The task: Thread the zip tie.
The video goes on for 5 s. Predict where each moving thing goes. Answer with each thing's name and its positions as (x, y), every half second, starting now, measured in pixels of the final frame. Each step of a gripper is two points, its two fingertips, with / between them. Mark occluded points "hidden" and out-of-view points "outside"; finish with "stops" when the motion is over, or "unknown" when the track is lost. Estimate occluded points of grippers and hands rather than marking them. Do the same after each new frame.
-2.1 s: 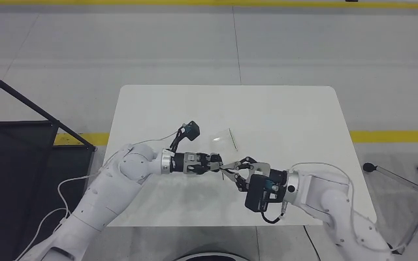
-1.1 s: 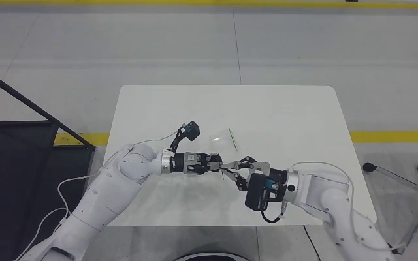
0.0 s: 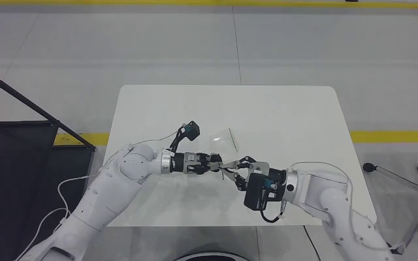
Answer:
robot's right gripper: (218, 167)/(218, 167) (218, 167)/(218, 166) (220, 170)/(220, 170) (218, 169)/(218, 169) (217, 170)/(217, 169) (220, 169)/(220, 169) (220, 169)/(220, 168) (220, 168)/(220, 167) (219, 163)/(219, 162) (220, 155)/(220, 155) (222, 148)/(222, 147)

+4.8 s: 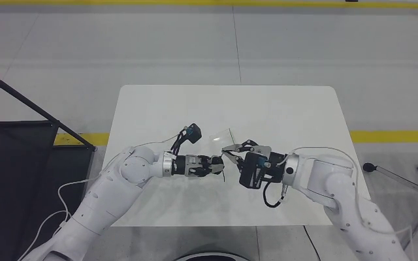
black zip tie: (221, 161) (222, 159) (222, 159) (222, 160) (224, 163) (224, 167) (223, 169) (222, 171) stops
robot's right gripper: (221, 150)/(221, 150) (225, 143)/(225, 143) (226, 140)/(226, 140) (225, 146)/(225, 145) (224, 163)/(224, 163) (220, 176)/(220, 175) (219, 176)/(219, 176) (224, 174)/(224, 174) (224, 182)/(224, 181) stops

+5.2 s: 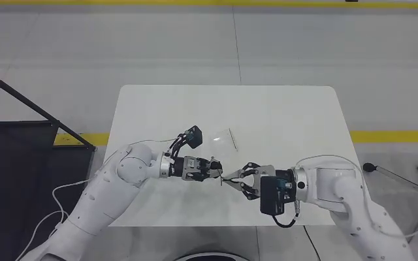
robot's right gripper: (222, 180)/(222, 180) (223, 176)/(223, 176) (223, 174)/(223, 174) (223, 174)/(223, 174) (221, 175)/(221, 175) (222, 172)/(222, 171) (225, 174)/(225, 174) (223, 174)/(223, 173) (222, 173)/(222, 172) (224, 165)/(224, 164) (227, 155)/(227, 154)

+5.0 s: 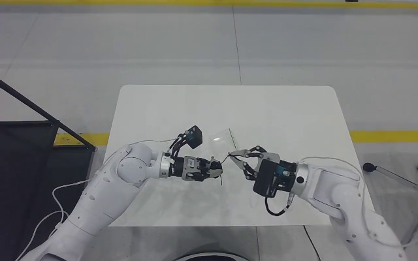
robot's left gripper: (223, 171)/(224, 171) (223, 171)/(224, 171) (223, 171)/(224, 171) (224, 168)/(224, 169) (223, 163)/(223, 164) (223, 163)/(223, 163) (223, 164)/(223, 164) (224, 166)/(224, 167) (225, 168)/(225, 168) (224, 165)/(224, 165) (223, 162)/(223, 162)
robot's right gripper: (227, 155)/(227, 154) (228, 151)/(228, 150) (228, 149)/(228, 149) (224, 155)/(225, 155) (219, 167)/(219, 166) (214, 180)/(214, 180) (215, 172)/(215, 171) (224, 154)/(224, 153) (228, 149)/(228, 148) (219, 160)/(219, 159) (214, 178)/(214, 177)

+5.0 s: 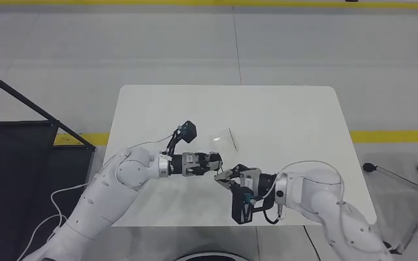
robot's right gripper: (214, 178)/(214, 177) (213, 179)/(213, 178) (212, 175)/(212, 175) (222, 154)/(222, 154) (229, 144)/(229, 144) (223, 152)/(223, 152) (217, 164)/(217, 163) (215, 166)/(215, 166) (212, 178)/(212, 178) (214, 178)/(214, 177) (215, 173)/(215, 172)

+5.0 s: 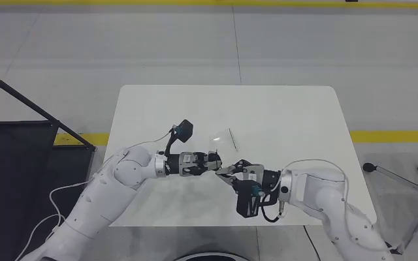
black zip tie: (217, 162) (217, 159) (212, 155) (214, 157) (213, 156) (213, 157) (214, 159) (215, 161) (211, 168) stops
robot's left gripper: (223, 162)/(223, 162) (221, 156)/(221, 157) (216, 153)/(216, 153) (218, 155)/(218, 155) (217, 153)/(217, 154) (217, 154)/(217, 154) (212, 147)/(217, 173) (200, 141)/(192, 167) (208, 143)/(200, 157) (212, 147)/(208, 155) (213, 150)/(210, 155)
robot's right gripper: (215, 173)/(215, 172) (216, 183)/(221, 156) (234, 195)/(242, 141) (223, 188)/(231, 145) (216, 169)/(219, 156) (217, 163)/(217, 162) (222, 157)/(222, 157) (221, 165)/(221, 165) (218, 172)/(218, 172) stops

